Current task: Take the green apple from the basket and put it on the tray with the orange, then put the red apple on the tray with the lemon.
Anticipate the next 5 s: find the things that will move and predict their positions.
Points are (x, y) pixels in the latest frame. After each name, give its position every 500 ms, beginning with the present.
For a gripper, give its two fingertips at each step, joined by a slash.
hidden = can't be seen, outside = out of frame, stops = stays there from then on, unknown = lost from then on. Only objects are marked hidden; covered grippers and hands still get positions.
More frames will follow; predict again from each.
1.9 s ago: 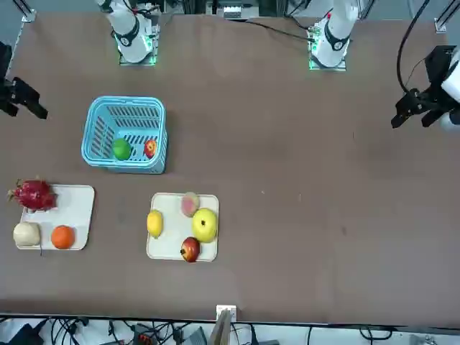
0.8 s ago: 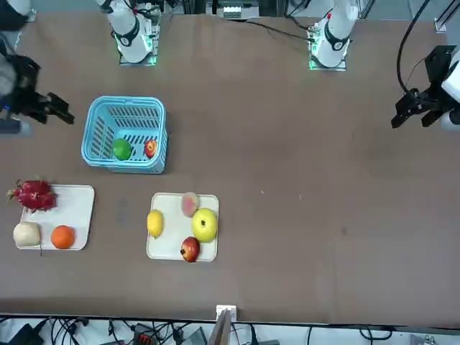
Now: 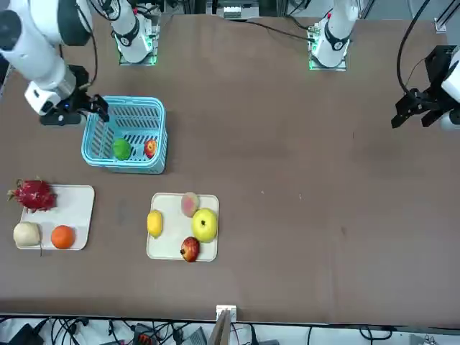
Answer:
green apple: (121, 149) (121, 149) (121, 149) (121, 149) (121, 149) (122, 149) (123, 149) (124, 150) (124, 150) (121, 143) (113, 125)
left gripper: (107, 119)/(83, 120) (114, 127)/(93, 128) (120, 135)/(102, 136) (125, 142)/(109, 143) (129, 145)/(113, 147) (131, 147)/(115, 149) (132, 148)/(116, 150) (133, 149)/(117, 151) (131, 148)/(117, 150) (128, 141)/(114, 143) (121, 123)/(106, 124)

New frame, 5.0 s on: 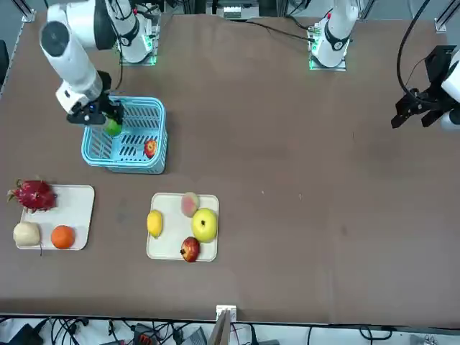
green apple: (113, 125) (90, 148) (73, 169) (71, 185) (70, 201) stops
left gripper: (121, 123)/(106, 124) (99, 147)/(87, 143) (82, 169)/(73, 161) (80, 186)/(73, 178) (78, 203)/(73, 195) (78, 204)/(73, 195) (75, 179)/(72, 171) (94, 156)/(93, 149) (120, 140)/(121, 133) (140, 140)/(142, 132) (148, 147)/(152, 137)

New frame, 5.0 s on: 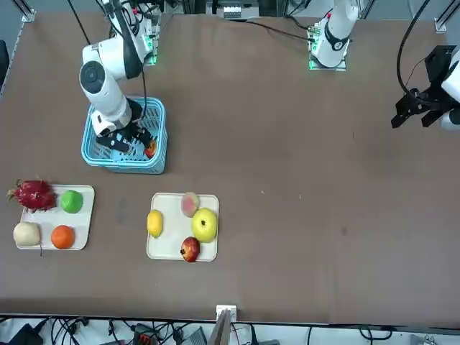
left gripper: (148, 147)/(152, 137) (150, 149)/(155, 140) (151, 151)/(155, 142) (152, 152)/(156, 143) (152, 153)/(157, 144) (153, 153)/(157, 144) stops

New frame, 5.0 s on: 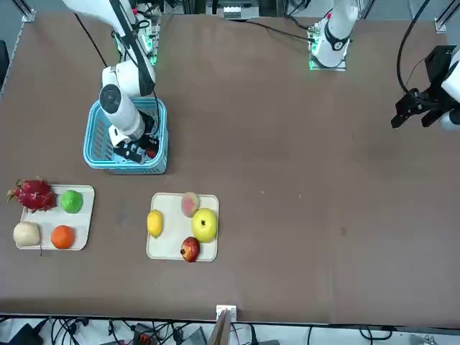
red apple: (152, 149) (152, 146) (149, 134) (134, 118) (123, 122) (132, 156) (148, 188) (165, 219) (170, 218) stops
left gripper: (156, 152)/(158, 144) (157, 147)/(158, 140) (156, 136)/(156, 129) (141, 124)/(139, 116) (131, 129)/(127, 119) (139, 165)/(136, 152) (153, 198)/(152, 184) (167, 231)/(169, 216) (172, 230)/(173, 213) (172, 228)/(173, 211) (158, 228)/(159, 215)

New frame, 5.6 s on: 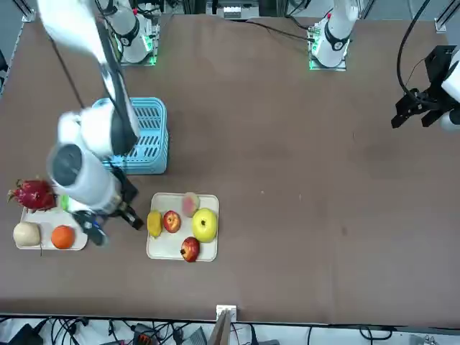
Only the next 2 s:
left gripper: (139, 228)/(142, 219) (105, 194)/(105, 186) (70, 160)/(69, 152) (60, 127)/(53, 118) (63, 108)/(39, 108)

